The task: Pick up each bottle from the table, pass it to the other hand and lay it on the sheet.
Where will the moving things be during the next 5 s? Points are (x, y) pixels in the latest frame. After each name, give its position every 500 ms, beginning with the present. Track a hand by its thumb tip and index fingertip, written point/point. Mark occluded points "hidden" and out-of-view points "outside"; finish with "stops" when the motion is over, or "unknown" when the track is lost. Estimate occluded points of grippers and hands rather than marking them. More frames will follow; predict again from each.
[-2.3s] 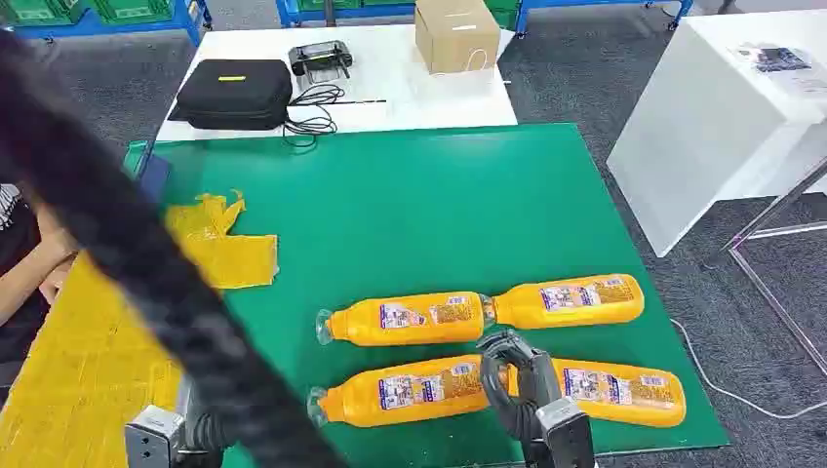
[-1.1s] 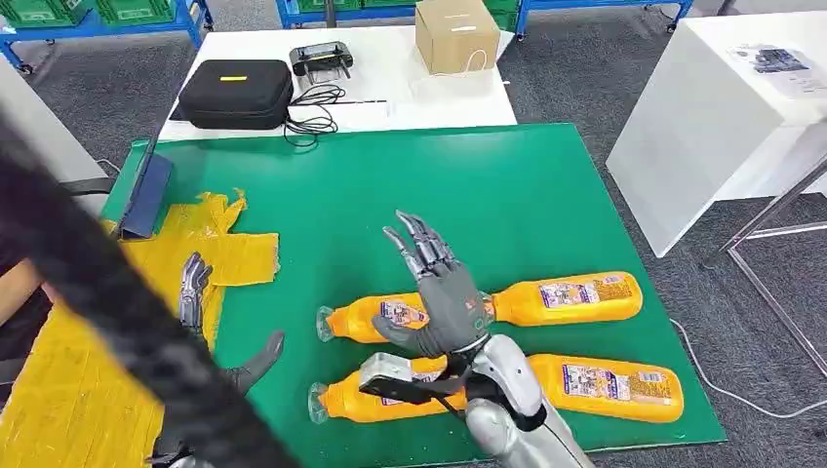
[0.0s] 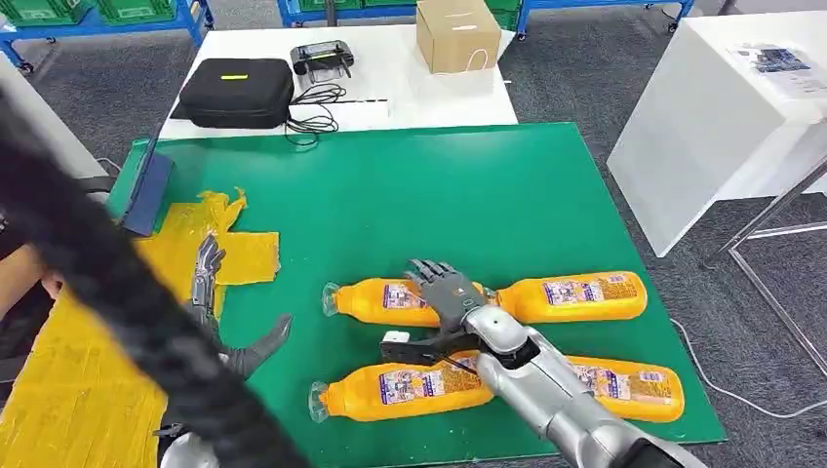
orange detergent bottle: (411, 303) (411, 298) (404, 281) (386, 247) (345, 273) (315, 299) (289, 310) (284, 312) (268, 299) (226, 278) (199, 292)
left robot hand: (288, 317)/(212, 237) (289, 318)/(214, 239) (297, 324)/(226, 242) (315, 336)/(255, 247) (320, 338)/(278, 260) (316, 336)/(287, 248) (314, 336)/(287, 245) (313, 335)/(285, 261) (293, 317)/(259, 261) (244, 299)/(208, 246) (215, 321)/(200, 261)
right robot hand: (403, 336)/(407, 273) (414, 331)/(413, 272) (415, 318)/(416, 260) (403, 292)/(416, 230) (370, 323)/(374, 255) (346, 347)/(341, 277) (325, 353)/(320, 285) (320, 355)/(315, 287) (326, 353)/(328, 275) (350, 347)/(357, 255) (370, 355)/(357, 269)

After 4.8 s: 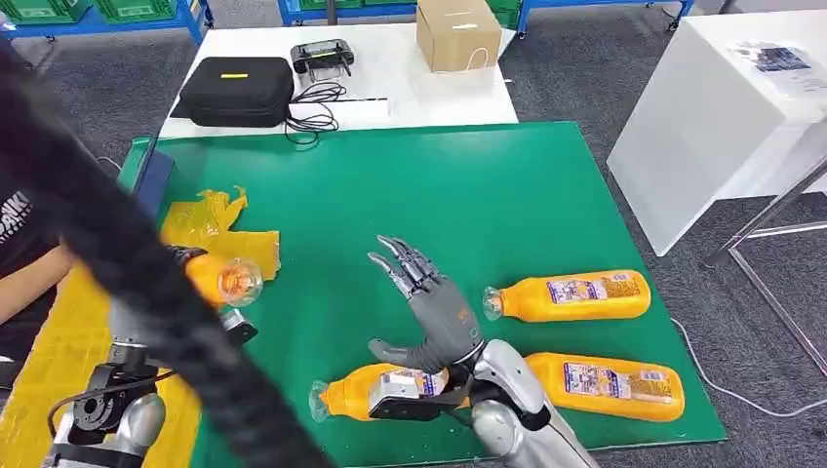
orange detergent bottle: (200, 279) (196, 312) (200, 297) (204, 284) stops
orange detergent bottle: (406, 389) (406, 389) (408, 385) (408, 385) (406, 381) (404, 376) (394, 361) (388, 335) (374, 287) (343, 299) (322, 308)
left robot hand: (213, 310)/(187, 248) (217, 336)/(220, 279) (217, 328)/(217, 271) (220, 318)/(217, 256) (242, 337)/(249, 263) (265, 356)/(280, 270) (321, 340)/(294, 262) (334, 341)/(298, 254) (320, 346)/(281, 261) (307, 334)/(269, 278) (303, 329)/(271, 275)
right robot hand: (371, 344)/(370, 255) (370, 372)/(339, 290) (394, 398)/(346, 325) (433, 411)/(392, 352) (444, 405)/(406, 343) (455, 399)/(420, 334) (438, 385)/(409, 332) (428, 369)/(412, 310) (407, 336)/(411, 271) (378, 348)/(382, 280) (357, 359)/(359, 289)
human hand on the left: outside outside outside outside outside outside (59, 279)/(47, 306) (36, 284)/(26, 307) (37, 284)/(27, 306) outside outside

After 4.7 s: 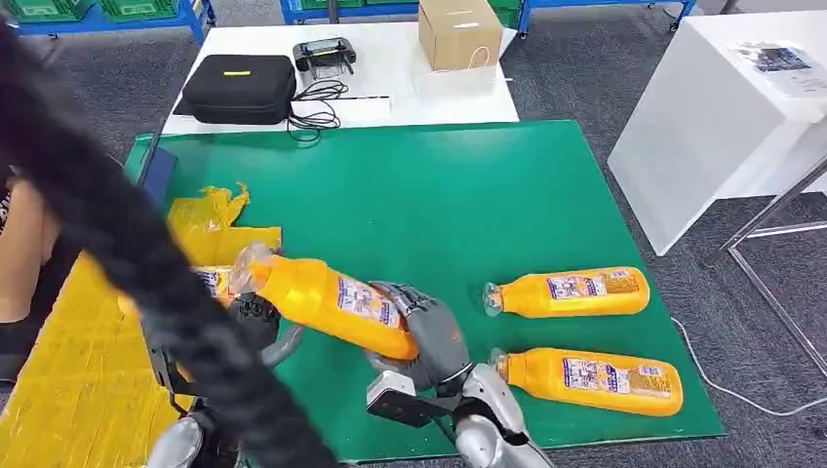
orange detergent bottle: (202, 290) (202, 290) (202, 290) (202, 290) (202, 290) (202, 290) (202, 290) (204, 286) (210, 250) (220, 169) (229, 88)
orange detergent bottle: (331, 304) (316, 311) (301, 318) (295, 321) (293, 320) (287, 311) (237, 319) (189, 330) (188, 324) stops
left robot hand: (301, 328)/(265, 284) (304, 329)/(275, 269) (308, 331)/(285, 254) (313, 329)/(292, 257) (318, 325)/(295, 268) (318, 321)/(288, 263) (275, 341)/(257, 285) (233, 356)/(240, 301) (235, 352)/(241, 298) (240, 354)/(242, 299) (246, 356)/(243, 300)
right robot hand: (367, 353)/(370, 283) (350, 363)/(352, 292) (334, 372)/(335, 301) (326, 376)/(329, 305) (325, 381)/(329, 305) (328, 399)/(333, 304) (356, 370)/(375, 276) (379, 335)/(410, 242) (386, 328)/(413, 235) (403, 329)/(417, 242) (419, 330)/(420, 248)
human hand on the right: outside outside outside outside outside outside (52, 191)/(68, 213) (90, 240)/(107, 246) (145, 257)/(163, 249) (183, 175)/(210, 178) (222, 93)/(257, 106)

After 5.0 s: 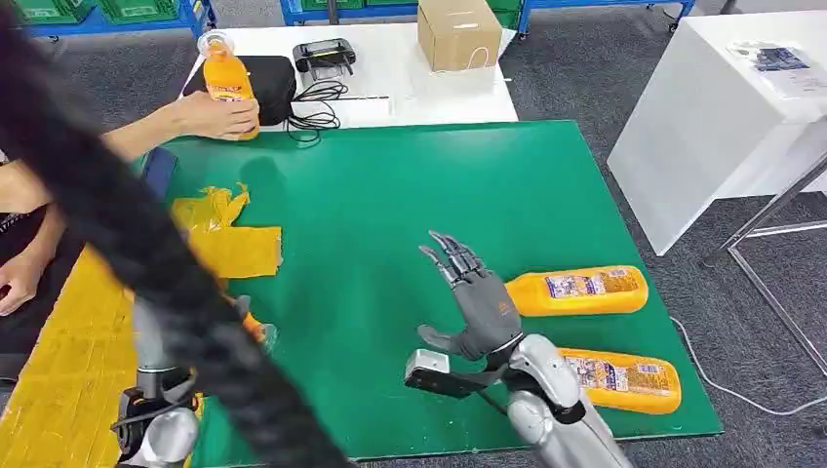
orange detergent bottle: (229, 88) (231, 94) (232, 98) (231, 101) (233, 110) (229, 94) stops
orange detergent bottle: (185, 319) (190, 314) (201, 282) (225, 159) (217, 123) (225, 120) stops
orange detergent bottle: (570, 295) (570, 295) (570, 295) (569, 294) (566, 291) (549, 288) (490, 256) (397, 260) (299, 297) (277, 299) (276, 301)
left robot hand: (246, 356)/(243, 300) (242, 356)/(205, 288) (243, 346)/(176, 271) (263, 307)/(183, 242) (271, 309)/(193, 226) (273, 310)/(194, 229) (291, 328)/(232, 237) (306, 335)/(266, 236) (311, 327)/(282, 225) (309, 322)/(286, 239) (310, 323)/(289, 258)
right robot hand: (419, 330)/(420, 248) (491, 323)/(485, 247) (556, 319)/(546, 251) (584, 323)/(577, 266) (576, 319)/(566, 264) (565, 317)/(554, 266) (498, 292)/(508, 236) (407, 303)/(425, 241) (320, 344)/(331, 279) (302, 349)/(311, 283) (300, 355)/(305, 283)
human hand on the right: (222, 93)/(257, 106) (206, 189)/(231, 193) (192, 245)/(217, 250) (191, 159)/(246, 189) (220, 133)/(252, 134) (220, 140)/(252, 147) outside outside outside outside outside

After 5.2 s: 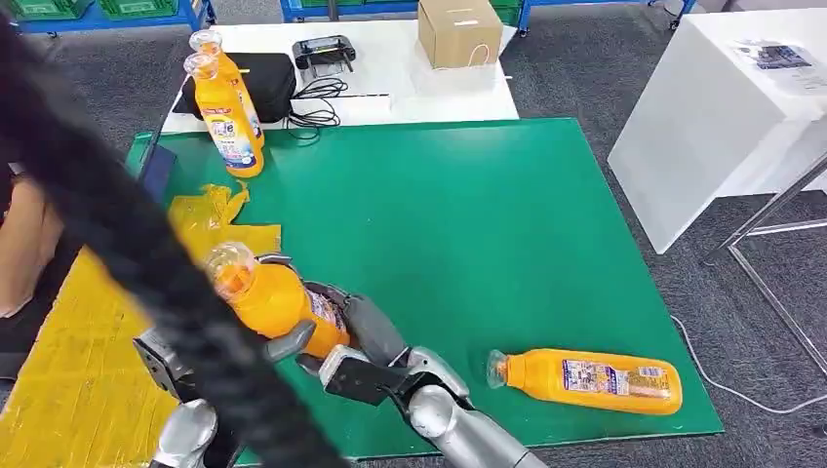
orange detergent bottle: (277, 303) (230, 321) (191, 309) (189, 296) (196, 290) (199, 292) (199, 292) (199, 292) (199, 292) (198, 270) (192, 159)
orange detergent bottle: (591, 380) (591, 380) (591, 380) (591, 380) (591, 380) (591, 380) (591, 380) (588, 377) (582, 367) (570, 346) (539, 281)
left robot hand: (311, 325)/(287, 259) (258, 343)/(269, 279) (228, 335)/(234, 275) (225, 326)/(233, 255) (222, 323)/(230, 255) (226, 330)/(230, 265) (226, 357)/(184, 283) (234, 364)/(164, 291) (239, 363)/(170, 293) (249, 361)/(182, 290) (281, 355)/(219, 265)
right robot hand: (300, 358)/(304, 283) (392, 348)/(420, 253) (402, 336)/(430, 239) (408, 336)/(432, 242) (416, 348)/(428, 255) (430, 361)/(432, 270) (569, 388)/(559, 300) (617, 406)/(603, 322) (606, 398)/(593, 326) (588, 381)/(583, 318) (542, 325)/(569, 261)
human hand on the right: outside outside outside outside outside outside outside outside outside (116, 274)/(146, 273) (153, 158)/(204, 175)

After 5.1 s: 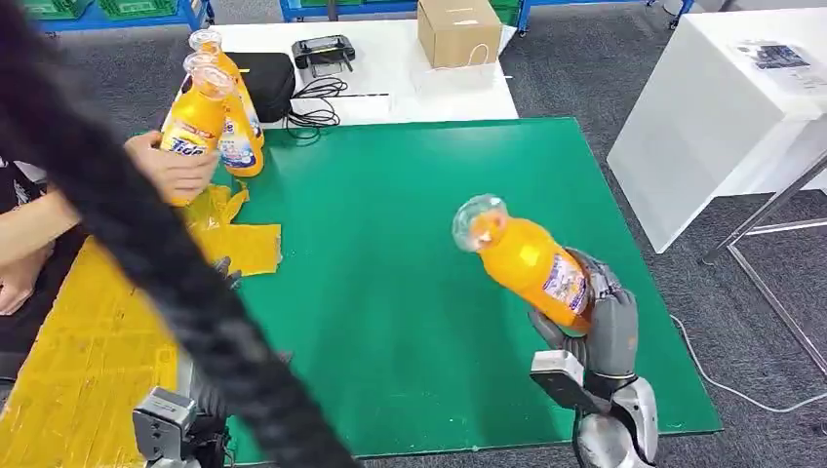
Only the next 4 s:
orange detergent bottle: (191, 137) (198, 135) (204, 149) stops
orange detergent bottle: (532, 268) (489, 253) (318, 315) (304, 318) (305, 321) (191, 279) (171, 275) (176, 281) (180, 287)
left robot hand: (287, 354)/(226, 260) (310, 358)/(260, 252) (331, 357)/(292, 240) (335, 358)/(311, 251) (331, 352)/(310, 278) (206, 315)/(197, 251) (184, 311)/(179, 248) (189, 315)/(185, 252) (193, 320)/(190, 255)
right robot hand: (532, 314)/(566, 249) (473, 304)/(523, 257) (344, 362)/(351, 290) (333, 367)/(339, 292) (332, 367)/(336, 287) (401, 333)/(445, 244) (415, 323)/(466, 231) (415, 320)/(466, 225) (415, 316)/(465, 220)
human hand on the right: (160, 134)/(216, 155) (168, 123)/(219, 122) (168, 132)/(213, 142) (36, 158)/(52, 171) outside outside outside outside outside

